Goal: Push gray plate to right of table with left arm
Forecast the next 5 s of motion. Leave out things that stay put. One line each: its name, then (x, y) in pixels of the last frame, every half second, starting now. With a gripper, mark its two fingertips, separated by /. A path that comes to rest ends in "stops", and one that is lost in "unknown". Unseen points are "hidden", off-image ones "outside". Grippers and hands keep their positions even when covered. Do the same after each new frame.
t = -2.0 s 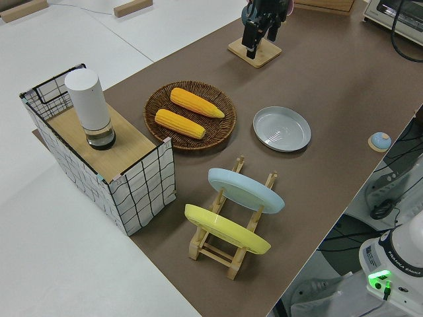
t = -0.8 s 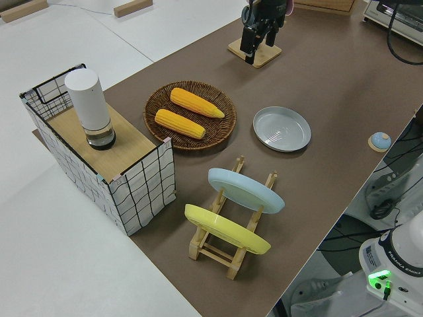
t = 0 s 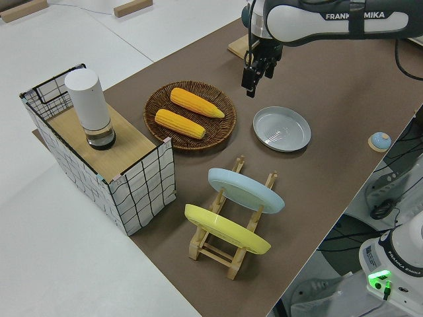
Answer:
gray plate: (282, 129) (282, 129) (282, 129) (282, 129) (282, 129) (282, 129) (282, 128) (283, 127) (289, 121) (299, 113) (308, 106)
black robot gripper: (251, 96)/(269, 77) (253, 113)/(271, 95) (256, 127)/(273, 108) (258, 139)/(275, 119) (260, 150)/(277, 130) (263, 150)/(277, 134) (265, 147)/(275, 136) (267, 143)/(271, 138) (276, 137)/(278, 134) (288, 130)/(290, 127) (301, 123)/(303, 120)

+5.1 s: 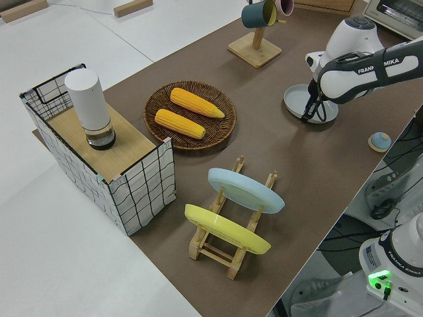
gray plate: (311, 104) (315, 98) (319, 93) (326, 88) (332, 83) (336, 78) (340, 73) (343, 70) (345, 68) stops
black robot gripper: (304, 121)/(306, 118) (310, 116)/(312, 114) (315, 112)/(317, 109) (323, 106)/(325, 104) (330, 101)/(332, 98) (335, 95)/(337, 93) (341, 90)/(342, 87) (345, 89)/(345, 83) (348, 88)/(347, 78) (351, 88)/(350, 74) (351, 86)/(349, 71)

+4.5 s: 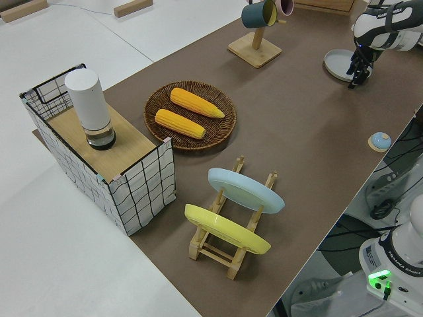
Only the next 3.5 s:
black robot gripper: (351, 88)/(350, 74) (351, 86)/(349, 71) (349, 81)/(346, 66) (327, 62)/(328, 49) (305, 45)/(310, 33) (286, 42)/(296, 29) (267, 39)/(281, 25) (266, 49)/(283, 32)

